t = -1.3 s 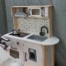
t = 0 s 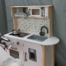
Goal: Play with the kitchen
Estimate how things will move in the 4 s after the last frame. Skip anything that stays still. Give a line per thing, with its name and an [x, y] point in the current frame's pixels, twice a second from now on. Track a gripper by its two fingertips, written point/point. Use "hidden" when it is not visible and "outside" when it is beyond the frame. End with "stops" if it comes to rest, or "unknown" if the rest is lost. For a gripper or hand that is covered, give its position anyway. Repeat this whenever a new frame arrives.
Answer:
gripper: [8, 41]/[8, 41] [8, 41]/[8, 41] [8, 41]/[8, 41] [8, 41]/[8, 41] [8, 41]/[8, 41] [8, 41]/[8, 41] [8, 41]/[8, 41] [8, 41]/[8, 41] [6, 41]/[10, 41]

